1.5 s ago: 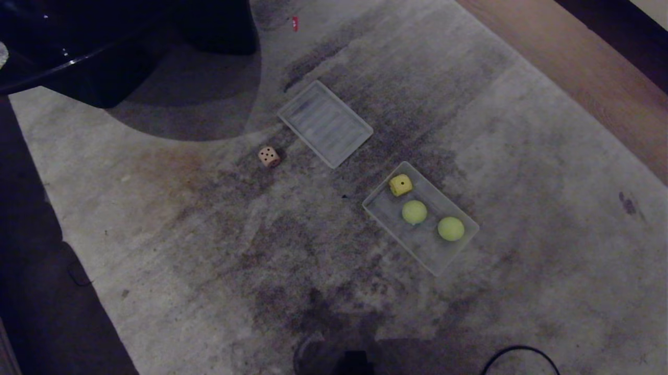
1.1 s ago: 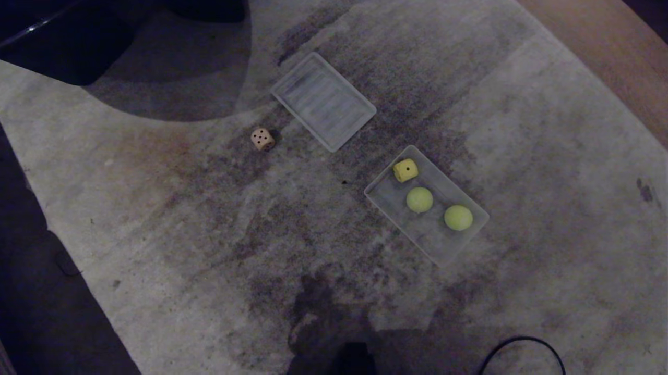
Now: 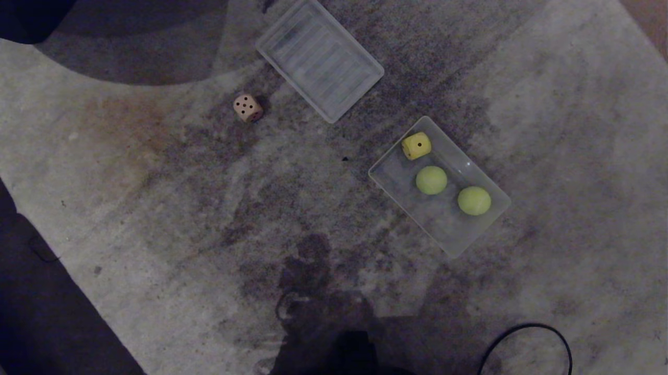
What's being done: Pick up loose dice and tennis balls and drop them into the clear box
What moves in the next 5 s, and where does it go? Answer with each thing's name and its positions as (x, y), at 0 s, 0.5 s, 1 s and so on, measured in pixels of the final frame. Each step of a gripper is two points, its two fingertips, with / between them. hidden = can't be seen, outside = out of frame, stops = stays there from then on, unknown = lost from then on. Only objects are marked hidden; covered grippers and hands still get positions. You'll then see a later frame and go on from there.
dark green die: hidden hidden hidden (513, 227) (477, 225) (448, 224) stops
robot's right gripper: outside outside (582, 282)/(609, 286) (488, 227)/(509, 233) (453, 216)/(471, 220) (449, 213)/(479, 220) (506, 252)/(531, 256) (619, 354)/(620, 354) outside outside outside

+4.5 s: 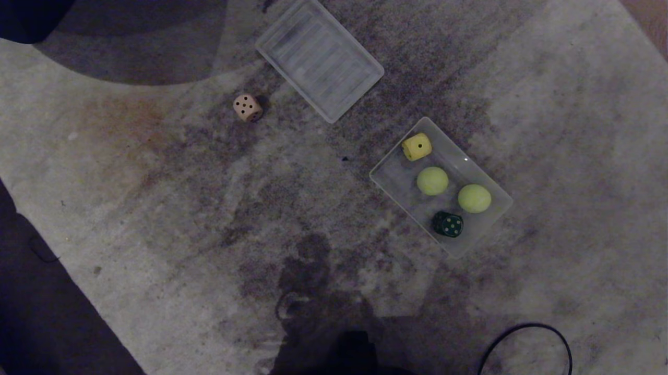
dark green die: (448, 224) (447, 224) (447, 225) (440, 232) (434, 243) (429, 254) (424, 266) (421, 278) (419, 291) (417, 305) (416, 315)

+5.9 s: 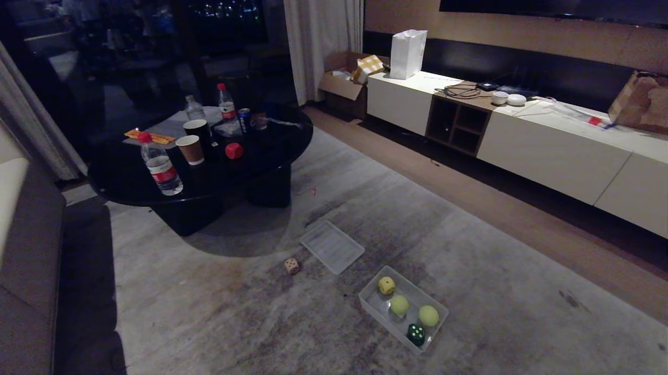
dark green die: (415, 334) (466, 357) hidden hidden hidden hidden hidden hidden hidden hidden hidden

